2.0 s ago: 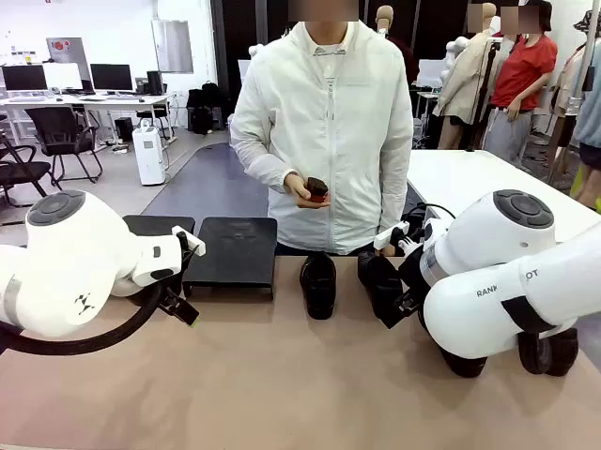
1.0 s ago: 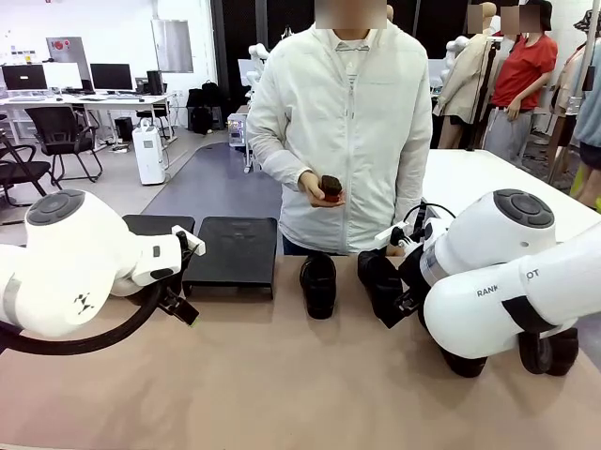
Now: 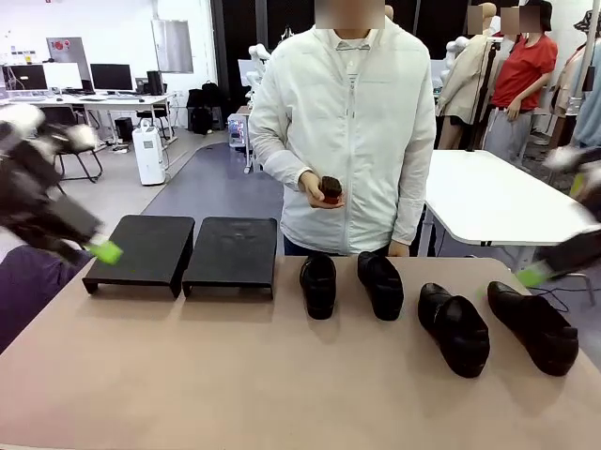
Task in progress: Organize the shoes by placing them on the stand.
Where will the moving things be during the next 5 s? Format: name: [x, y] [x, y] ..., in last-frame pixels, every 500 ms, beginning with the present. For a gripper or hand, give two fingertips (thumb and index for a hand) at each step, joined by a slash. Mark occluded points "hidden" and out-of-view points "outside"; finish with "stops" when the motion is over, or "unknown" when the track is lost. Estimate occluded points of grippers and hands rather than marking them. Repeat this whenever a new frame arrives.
black leather shoe: [454, 329] [454, 329] [454, 329] [454, 329] [454, 329] [463, 313] [395, 223] [355, 206] [345, 205] [349, 205] [360, 206]
red-brown shoe brush: [331, 190] [330, 191] [330, 192] [327, 194] [319, 195] [319, 195] [316, 193] [302, 186] [311, 180] [331, 176] [338, 181]
hand on the left: [322, 198]/[343, 199] [321, 199]/[342, 200] [321, 201]/[341, 202] [317, 203]/[338, 204] [307, 204]/[330, 204] [307, 203]/[330, 204] [305, 202]/[327, 202] [292, 191]/[315, 194] [303, 181]/[325, 182] [326, 180]/[347, 169] [333, 186]/[357, 176]
hand on the right: [391, 257]/[399, 266] [398, 246]/[402, 258] [404, 234]/[405, 250] [434, 250]/[438, 271] [461, 313]/[489, 327] [477, 303]/[497, 307] [410, 207]/[422, 217] [369, 192]/[378, 212] [358, 191]/[367, 213] [362, 190]/[372, 212] [373, 191]/[383, 214]
robot's left gripper: [118, 260]/[88, 261] outside [9, 245]/outside stops
robot's right gripper: [541, 278]/[515, 282] outside outside outside outside outside outside [587, 222]/[538, 217] [453, 223]/[407, 224] [586, 241]/[535, 234] outside

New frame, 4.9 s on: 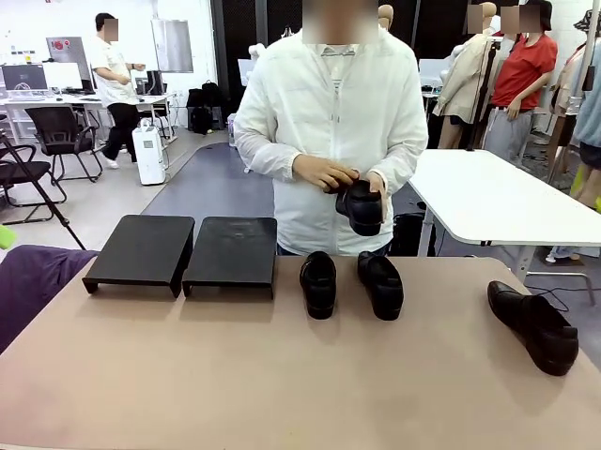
black leather shoe: [361, 206] [360, 207] [352, 202] [358, 208] [406, 238] [450, 290] [457, 314] [462, 329] stops
red-brown shoe brush: [339, 181] [336, 182] [311, 181] [301, 180] [301, 177] [308, 179] [311, 180] [311, 179] [310, 176] [310, 172] [309, 171]
hand on the left: [333, 186]/[358, 175] [331, 187]/[352, 176] [308, 178]/[323, 188] [299, 175]/[311, 192] [298, 176]/[314, 188] [303, 179]/[321, 188] [305, 181]/[324, 189] [306, 180]/[324, 188] [307, 176]/[323, 183] [308, 173]/[323, 180] [307, 172]/[322, 178]
hand on the right: [373, 190]/[383, 214] [373, 192]/[383, 216] [363, 188]/[375, 210] [369, 193]/[382, 214] [419, 224]/[430, 235] [466, 278]/[479, 280] [475, 294]/[492, 311] [471, 289]/[482, 309] [421, 248]/[411, 259] [383, 255]/[389, 264] [380, 255]/[387, 264]
robot's right gripper: outside [527, 238]/[484, 237] [554, 235]/[511, 231] outside [515, 253]/[471, 251] [570, 247]/[523, 239] outside outside outside [423, 260]/[371, 259] [392, 272]/[341, 271]

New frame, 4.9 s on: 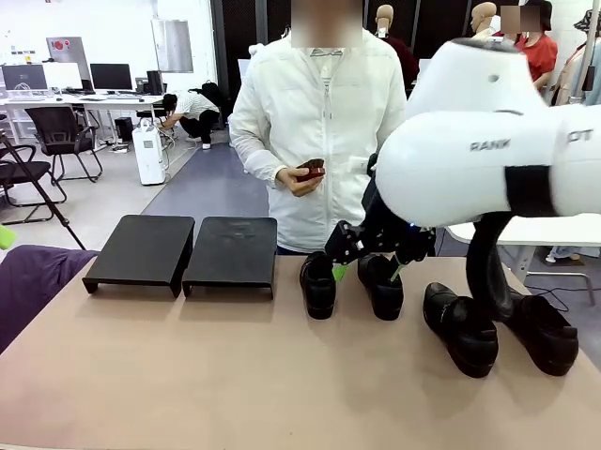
black leather shoe: [318, 285] [318, 285] [318, 285] [318, 285] [318, 285] [318, 283] [318, 280] [320, 285] [306, 307] [294, 324] [277, 351]
red-brown shoe brush: [309, 171] [308, 172] [309, 174] [313, 175] [319, 177] hidden hidden [331, 178] [329, 178] [326, 178] hidden
hand on the left: [307, 172]/[322, 178] [306, 172]/[321, 179] [307, 174]/[322, 181] [311, 176]/[326, 183] [318, 178]/[333, 185] [323, 179]/[338, 186] [327, 179]/[343, 186] stops
hand on the right: [380, 255]/[388, 264] [377, 254]/[385, 263] [379, 253]/[386, 263] [382, 253]/[388, 263] [385, 254]/[393, 263] [400, 246]/[405, 256] [423, 233]/[422, 244] [459, 222]/[452, 234] [509, 232]/[497, 245] [548, 263]/[535, 272] [557, 289]/[573, 295]
robot's right gripper: [388, 276]/[337, 275] [381, 269]/[333, 267] [344, 264]/[303, 259] [353, 275]/[316, 268] [358, 285]/[323, 276] [348, 286]/[325, 280] [336, 282]/[332, 281] [340, 271]/[338, 270] [317, 311]/[315, 311] [317, 321]/[315, 321] [279, 366]/[278, 366]

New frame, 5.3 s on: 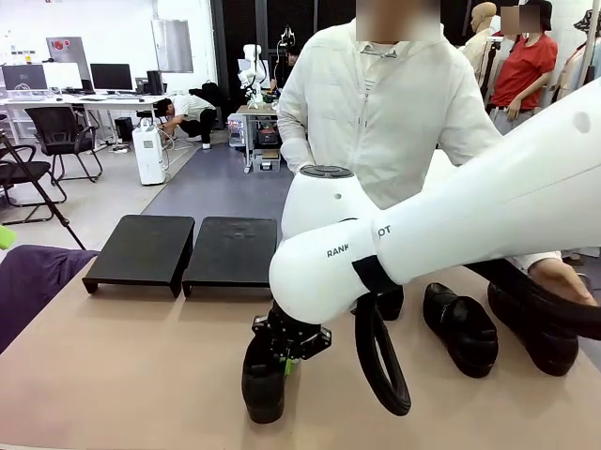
black leather shoe: [535, 327] [533, 325] [525, 295] [470, 249] [421, 223] hidden [362, 197] [363, 195] [366, 195] [371, 198] [380, 199]
red-brown shoe brush: hidden hidden hidden hidden hidden hidden [299, 173] [301, 172] [310, 169] [329, 163] [359, 162]
hand on the left: [329, 182]/[344, 190] [331, 180]/[346, 189] [328, 180]/[343, 188] [317, 179]/[333, 187] [306, 177]/[322, 184] [298, 175]/[314, 182] [296, 174]/[312, 180] [298, 172]/[314, 179] [307, 168]/[322, 177] [325, 161]/[341, 169] [352, 166]/[370, 155]
hand on the right: [562, 304]/[595, 308] [553, 318]/[581, 339] [549, 286]/[573, 303] [493, 238]/[512, 254] [420, 204]/[434, 222] [379, 186]/[392, 210] [374, 181]/[388, 207] [375, 178]/[389, 205] [380, 179]/[392, 206] [387, 184]/[396, 209] [397, 184]/[405, 211]
robot's left gripper: [8, 244]/outside [8, 244]/outside [8, 244]/outside [8, 244]/outside [8, 244]/outside [8, 244]/outside [7, 244]/outside [7, 244]/outside [8, 244]/outside [8, 244]/outside [101, 278]/[57, 266]
robot's right gripper: [284, 370]/[282, 369] [283, 368]/[262, 362] [302, 348]/[256, 338] [361, 308]/[312, 303] [263, 371]/[207, 390] [350, 329]/[302, 330] [553, 299]/[519, 259] [550, 283]/[533, 236] [559, 284]/[540, 237] stops

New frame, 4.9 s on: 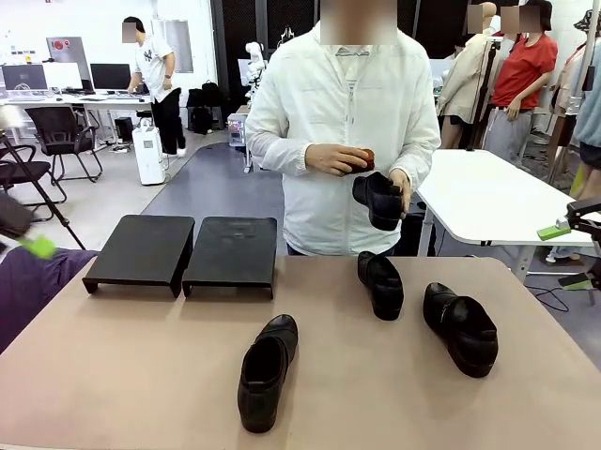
black leather shoe: [267, 373] [267, 373] [267, 373] [267, 373] [267, 373] [267, 373] [263, 365] [259, 355] [255, 345] [121, 329] [20, 318]
black leather shoe: [379, 200] [385, 197] [392, 196] [392, 190] [392, 186] [392, 185] [392, 184] [391, 182] stops
red-brown shoe brush: [357, 161] [365, 167] [369, 164] [372, 159] [372, 155] [372, 153] stops
hand on the left: [350, 166]/[368, 155] [358, 168]/[379, 156] [362, 164]/[383, 155] [362, 159]/[381, 148] [362, 156]/[380, 145] [362, 154]/[380, 143] [362, 153]/[380, 141] stops
hand on the right: [395, 185]/[404, 212] [402, 183]/[411, 209] [409, 181]/[420, 205] [410, 176]/[420, 200] [410, 171]/[420, 197] [411, 169]/[421, 195] [411, 168]/[420, 194] [410, 168]/[419, 193] [408, 167]/[418, 192] [406, 166]/[415, 192] [405, 166]/[413, 193]
robot's left gripper: [55, 257]/[14, 254] [281, 377]/[234, 341] [290, 374]/[242, 340] [325, 364]/[274, 361] [319, 377]/[269, 373] [311, 381]/[270, 377] [298, 385]/[282, 383] [290, 385]/[289, 384] [281, 357]/[279, 357] [125, 306]/[124, 305] [10, 324]/[8, 324]

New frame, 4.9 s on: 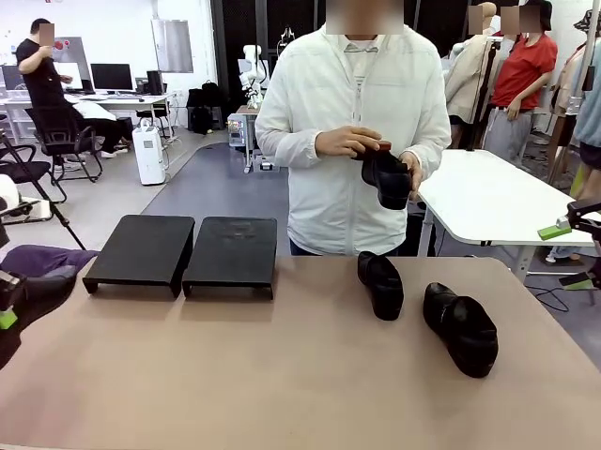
black leather shoe: [14, 317] [41, 322] [81, 273] [102, 228] [109, 223] [113, 227] [117, 238] stops
black leather shoe: [388, 179] [387, 181] [386, 182] [381, 182] [380, 181] [380, 180] [380, 180] [379, 178] stops
hand on the left: [362, 150]/[380, 137] [361, 152]/[381, 139] [361, 153]/[381, 140] [358, 154]/[378, 141] [357, 153]/[376, 140] [356, 153]/[376, 140] [355, 153]/[374, 140] [351, 151]/[371, 139] stops
hand on the right: [405, 166]/[413, 192] [404, 167]/[412, 195] [403, 169]/[412, 196] [399, 170]/[406, 197] [398, 169]/[404, 196] [398, 168]/[404, 195] [398, 168]/[404, 195] [397, 166]/[404, 193] [394, 164]/[402, 190] stops
robot's left gripper: [11, 323]/[9, 323] [37, 326]/[36, 325] [73, 281]/[71, 280] [100, 225]/[99, 225] [109, 233]/[108, 232] [117, 242]/[116, 241] [122, 239]/[114, 237] [126, 236]/[100, 231] [133, 231]/[95, 228] [75, 241]/[63, 248] [25, 303]/[8, 319]

